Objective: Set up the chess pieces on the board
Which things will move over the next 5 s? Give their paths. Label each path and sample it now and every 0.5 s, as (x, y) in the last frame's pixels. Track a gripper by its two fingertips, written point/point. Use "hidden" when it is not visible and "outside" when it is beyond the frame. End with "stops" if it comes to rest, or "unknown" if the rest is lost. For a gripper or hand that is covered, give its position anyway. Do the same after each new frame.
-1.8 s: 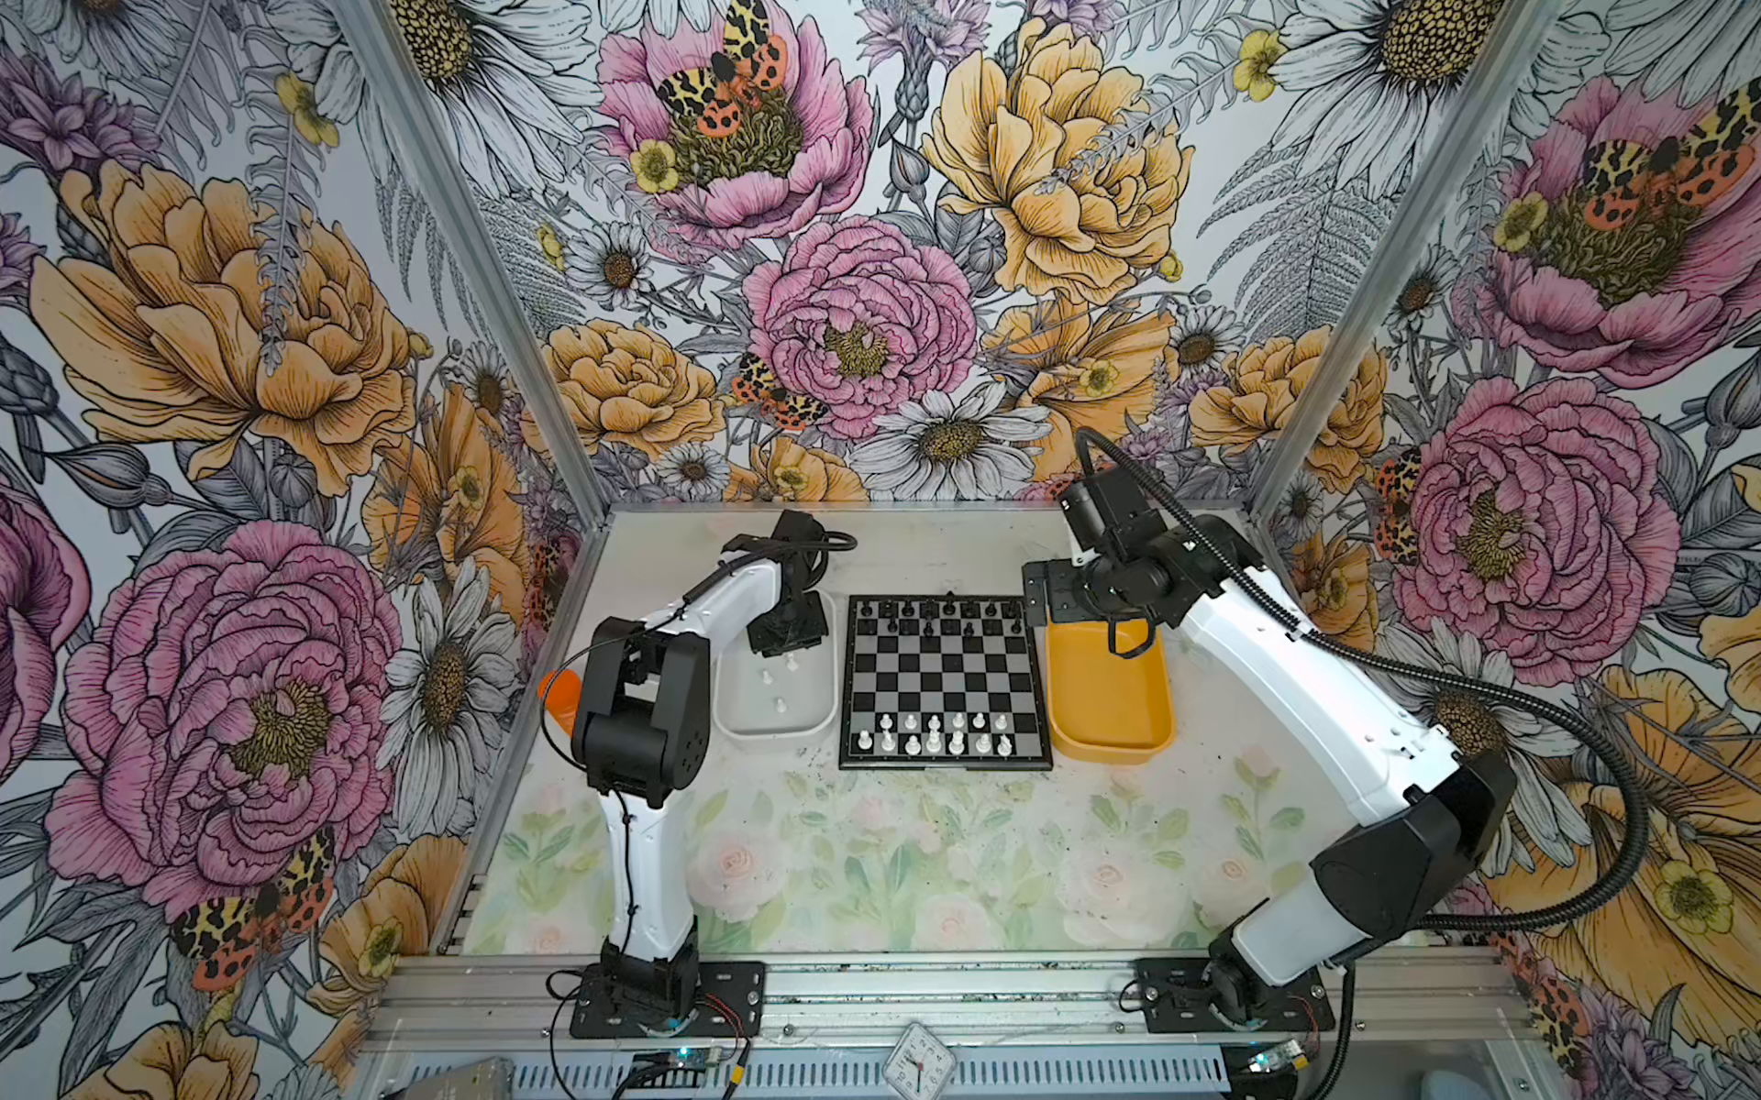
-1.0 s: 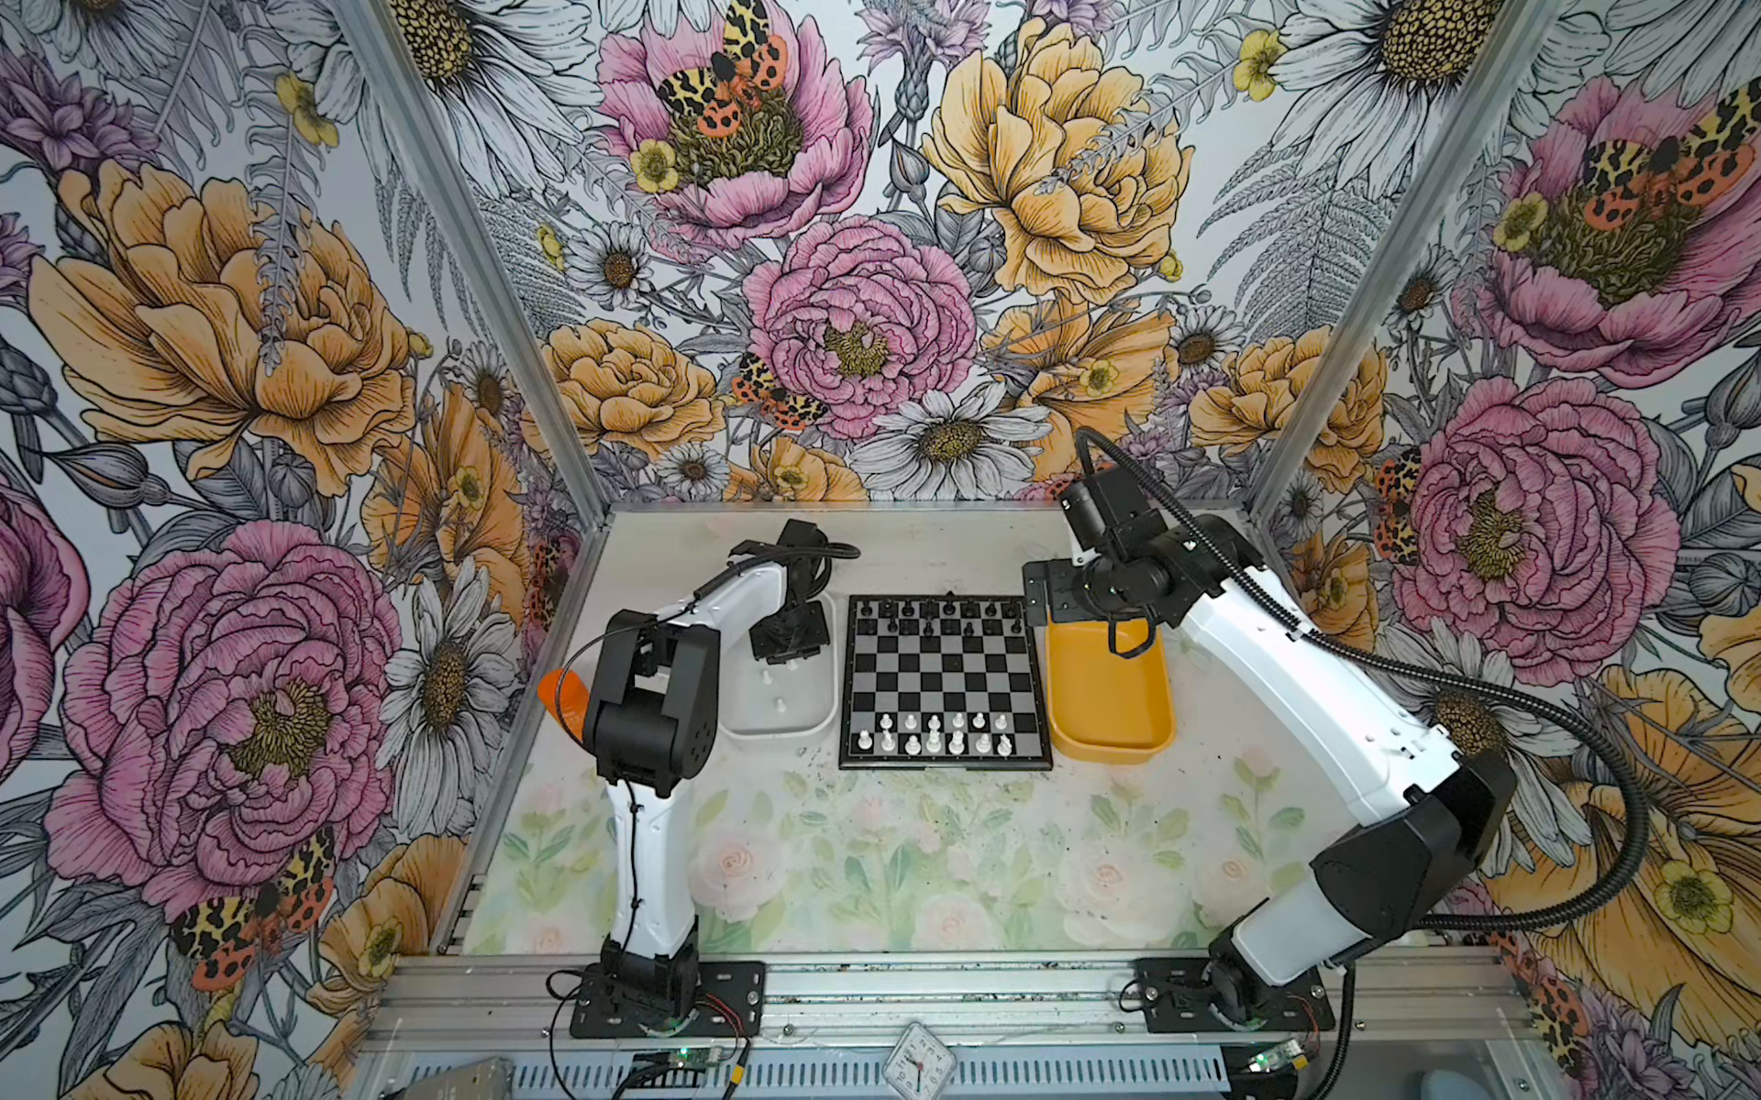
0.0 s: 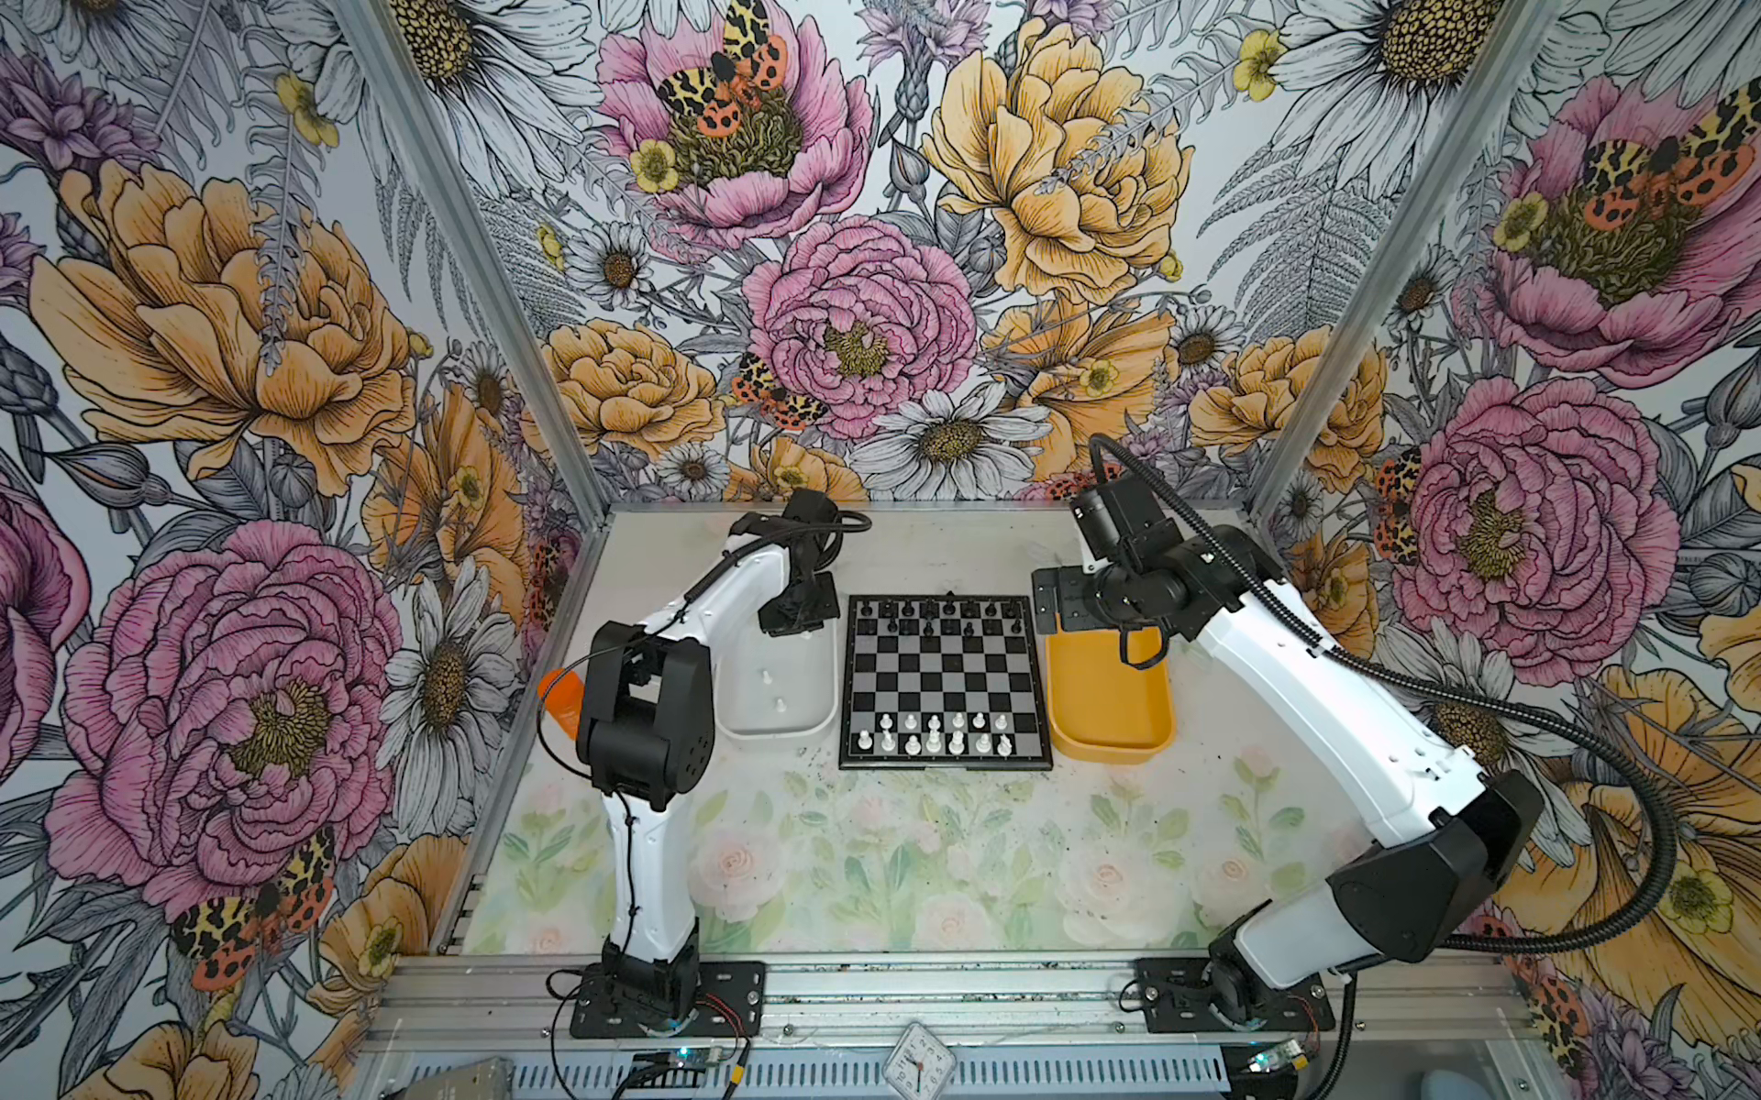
left gripper: (795, 635)/(806, 632) (892, 633)/(903, 633) (992, 691)/(1003, 691) (1027, 739)/(1038, 741) (1022, 742)/(1033, 745) (1021, 742)/(1032, 745) (1019, 740)/(1034, 743) (1016, 698)/(1032, 701) (850, 684)/(867, 681) (759, 677)/(776, 672) (756, 677)/(772, 672)
right gripper: (1037, 630)/(1035, 575) (1091, 670)/(1086, 612) (1176, 746)/(1169, 683) (1226, 797)/(1212, 734) (1233, 803)/(1219, 740) (1237, 807)/(1226, 742) (1240, 808)/(1227, 742) (1228, 793)/(1216, 729) (1118, 705)/(1109, 647) (1014, 635)/(1007, 580) (958, 614)/(953, 561)

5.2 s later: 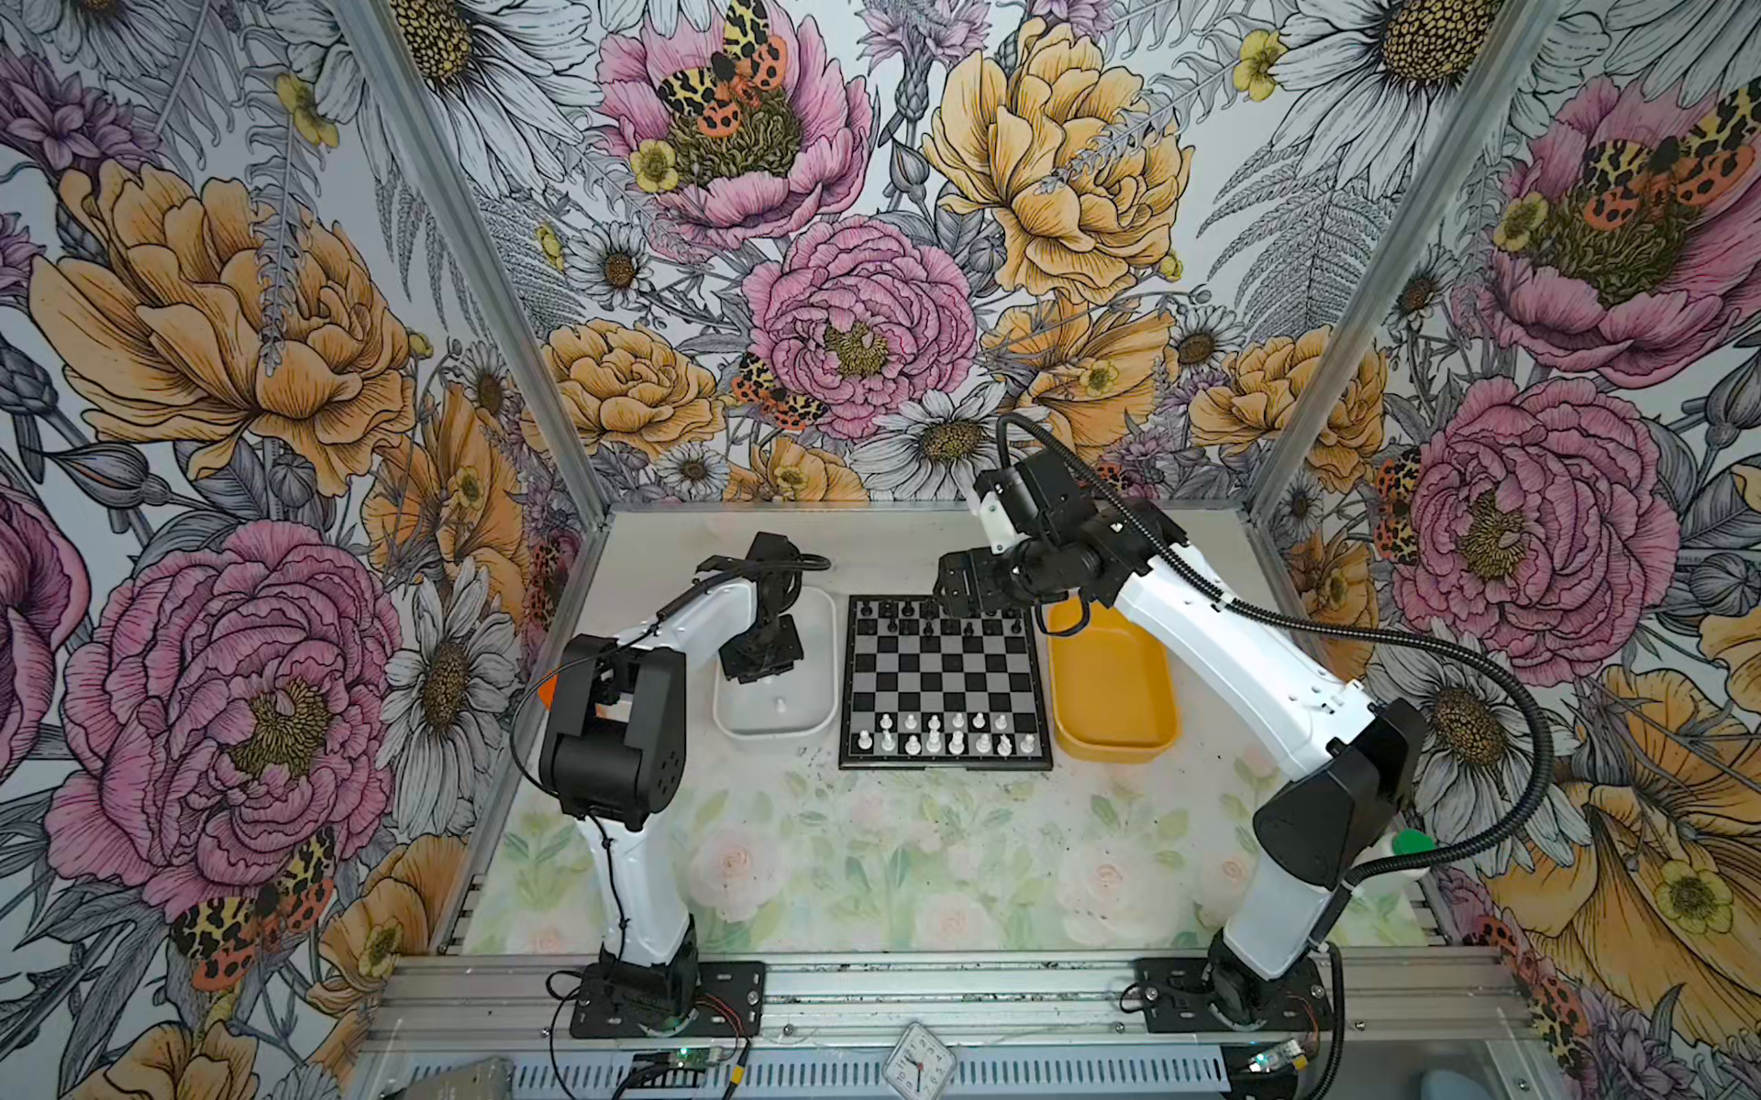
left gripper: (757, 679)/(773, 674) (757, 677)/(773, 671) (759, 676)/(771, 673) (760, 675)/(770, 672) (774, 658)/(785, 656) (843, 632)/(854, 631) (953, 653)/(964, 653) (1010, 685)/(1021, 686) (1020, 702)/(1031, 705) (1018, 711)/(1029, 713) (1012, 713)/(1023, 716)
right gripper: (944, 613)/(938, 561) (944, 611)/(938, 558) (946, 611)/(941, 558) (948, 612)/(943, 560) (961, 620)/(956, 566) (1014, 654)/(1008, 598) (1096, 711)/(1084, 656) (1151, 750)/(1135, 696) (1172, 770)/(1153, 715) stops

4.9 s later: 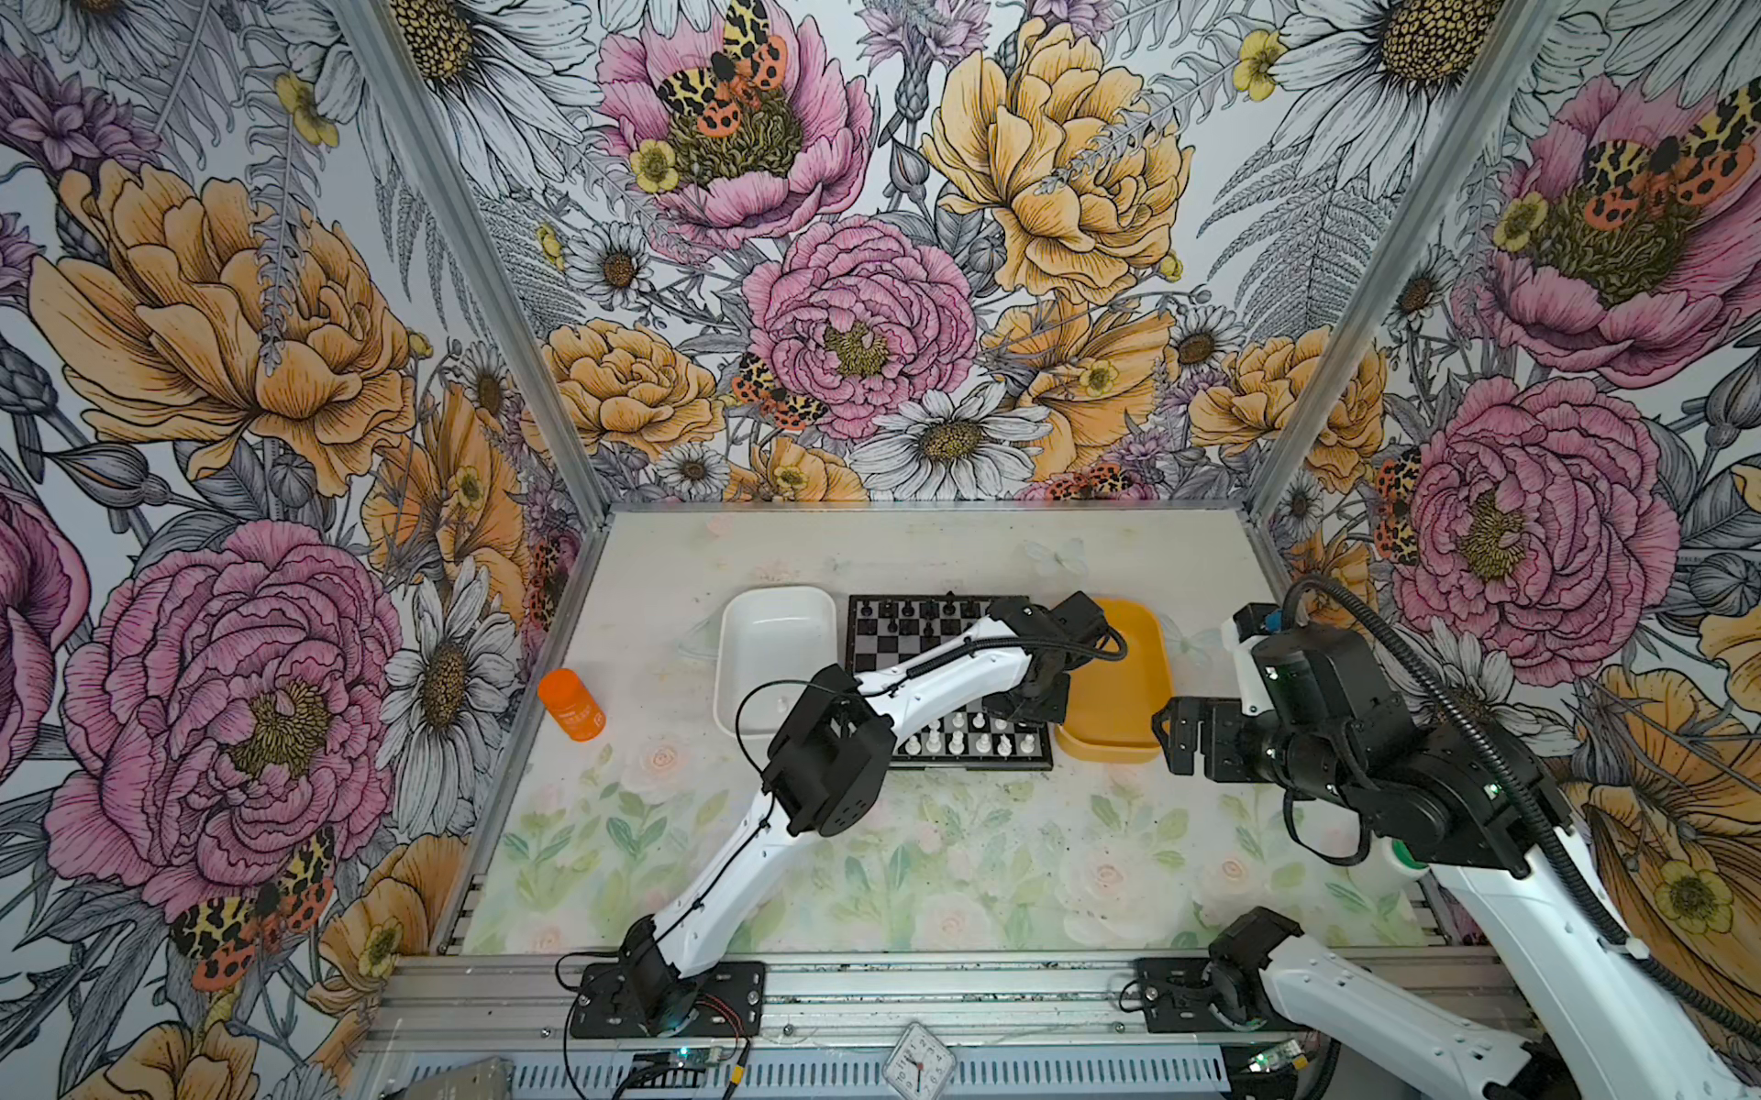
left gripper: (1015, 718)/(1026, 720) (997, 696)/(1010, 698) (979, 674)/(994, 675) (906, 679)/(923, 677) (797, 701)/(814, 696) (759, 703)/(775, 697) stops
right gripper: (1172, 770)/(1153, 715) (1159, 762)/(1140, 708) (1147, 754)/(1128, 701) (1100, 715)/(1084, 662) (1030, 656)/(1019, 602) (995, 624)/(987, 571) stops

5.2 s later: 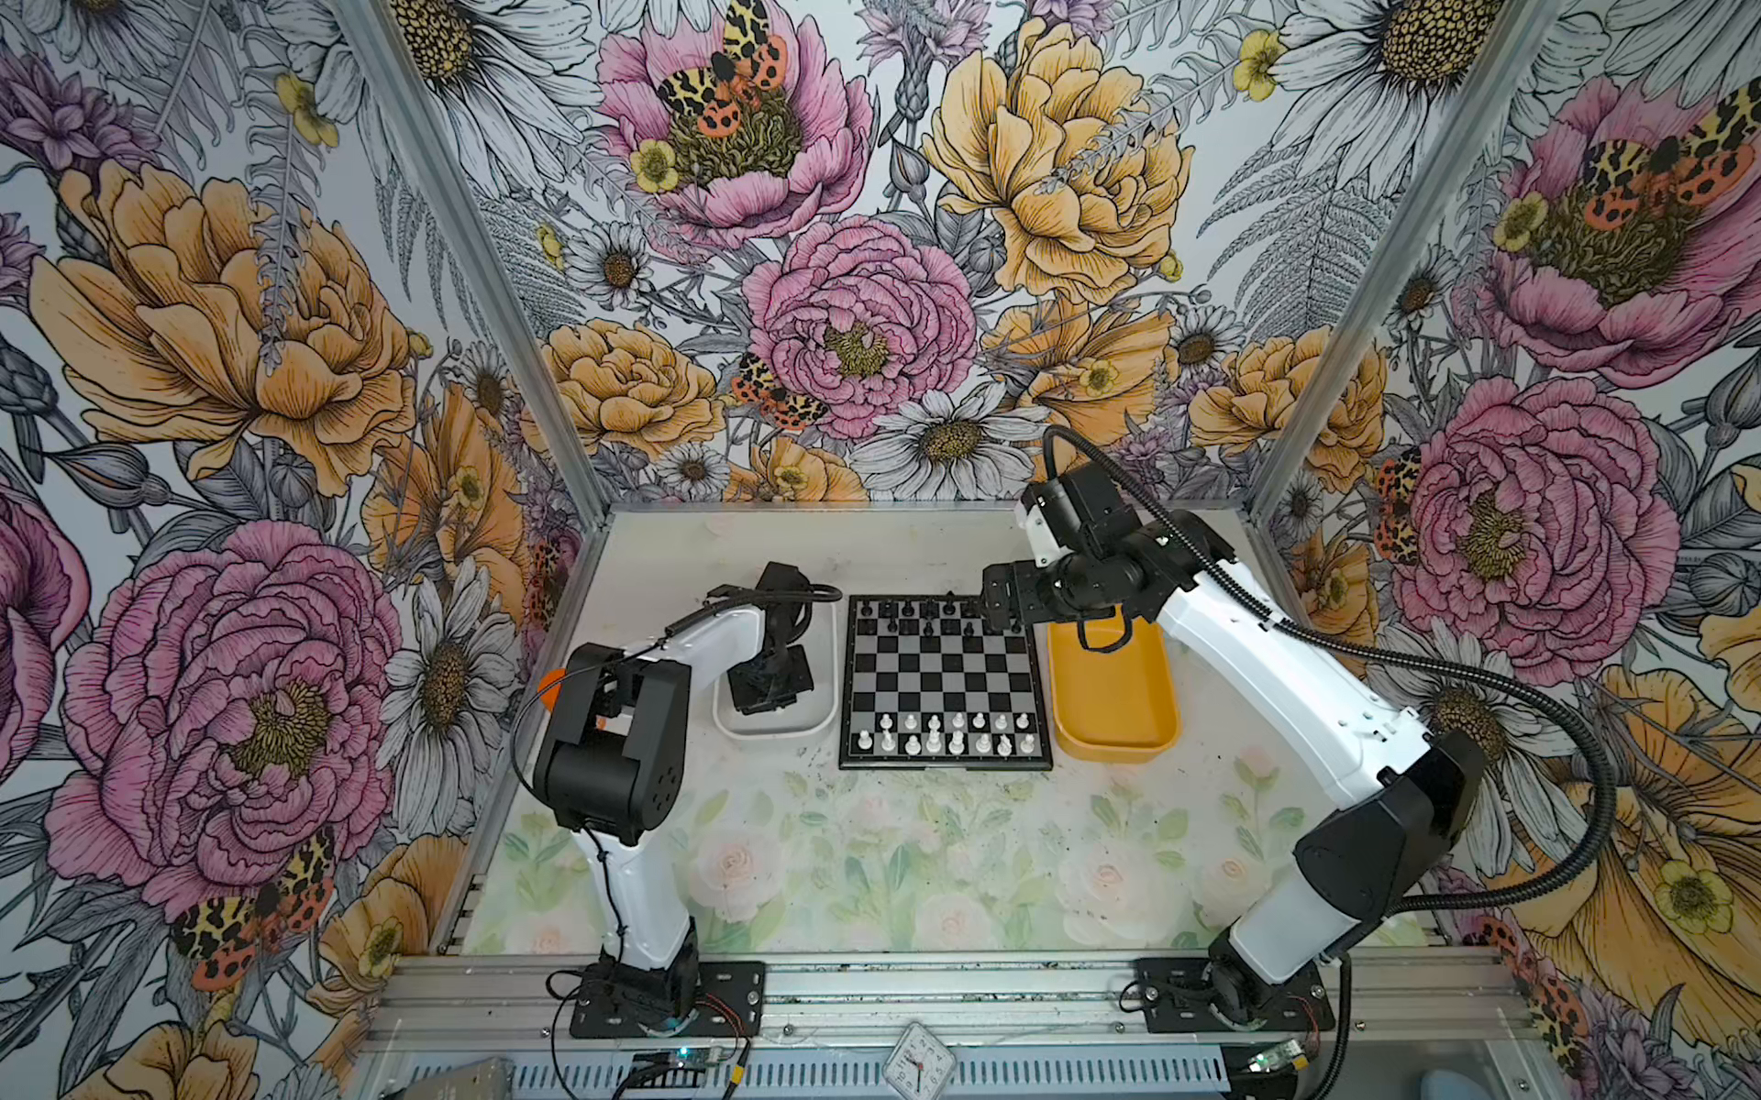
left gripper: (770, 707)/(781, 704) (781, 665)/(792, 663) (837, 684)/(848, 683) (856, 705)/(867, 705) (856, 715)/(867, 715) (855, 717)/(867, 717) (854, 714)/(869, 714) (851, 650)/(871, 648) (725, 607)/(755, 608) (667, 659)/(700, 672) (680, 656)/(711, 658)
right gripper: (988, 624)/(982, 572) (999, 641)/(991, 586) (1030, 663)/(1021, 606) (1042, 671)/(1034, 613) (1042, 671)/(1035, 613) (1041, 671)/(1035, 613) (1044, 671)/(1036, 613) (1046, 665)/(1039, 606) (1108, 663)/(1104, 607) (1162, 704)/(1165, 653) (1148, 704)/(1152, 656)

